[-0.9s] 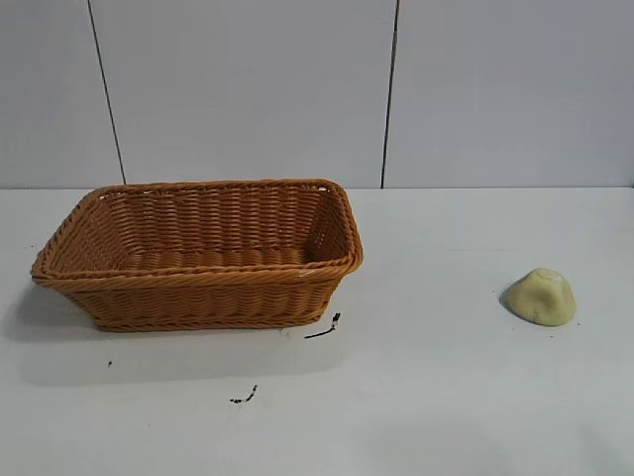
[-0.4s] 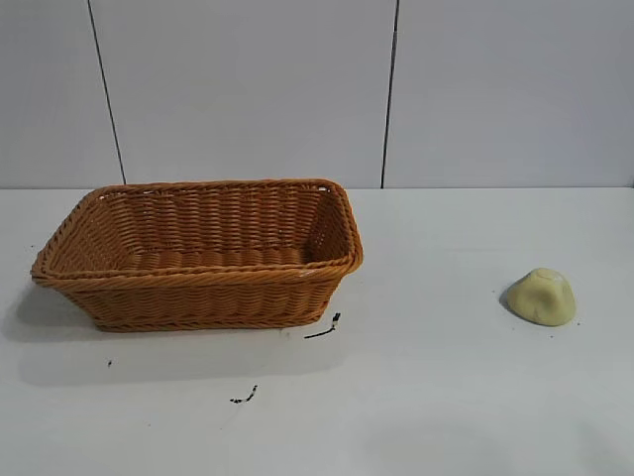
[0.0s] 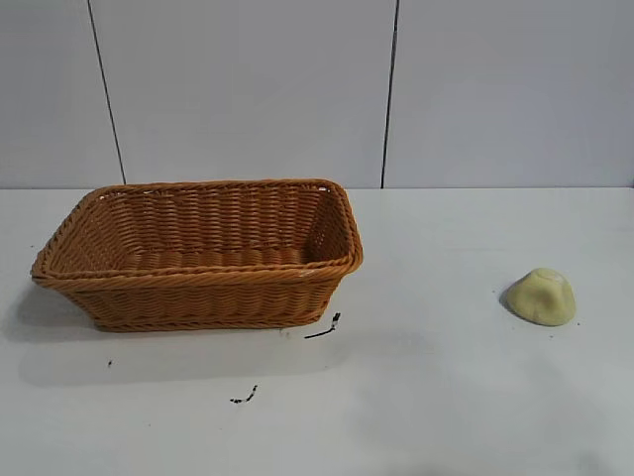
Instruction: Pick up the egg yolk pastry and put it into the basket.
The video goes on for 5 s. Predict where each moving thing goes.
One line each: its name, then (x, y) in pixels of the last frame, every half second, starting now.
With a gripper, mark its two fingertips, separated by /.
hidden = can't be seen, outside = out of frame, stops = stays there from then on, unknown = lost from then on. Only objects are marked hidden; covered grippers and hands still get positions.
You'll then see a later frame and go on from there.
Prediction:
pale yellow egg yolk pastry: (542, 297) (542, 297) (542, 297) (542, 297) (544, 297) (551, 268) (538, 90) (409, 107) (256, 187) (217, 242) (217, 255)
black robot gripper: outside outside (544, 206)/(632, 206) (520, 272)/(610, 273) (513, 311)/(586, 312) (540, 283)/(573, 275) (524, 105)/(561, 97) (397, 123)/(430, 111) (247, 204)/(273, 191) (187, 233)/(248, 214) (178, 164)/(263, 148)

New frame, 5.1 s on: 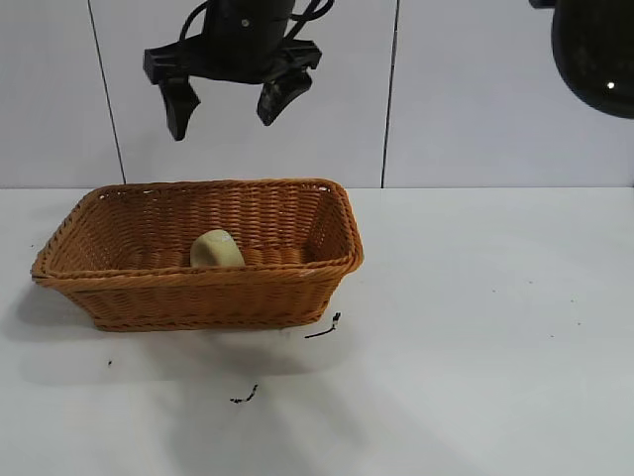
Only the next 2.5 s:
black robot gripper: (178, 140)/(266, 125) (312, 114)/(394, 105) (418, 90)/(505, 86) (527, 58)/(624, 57) outside outside

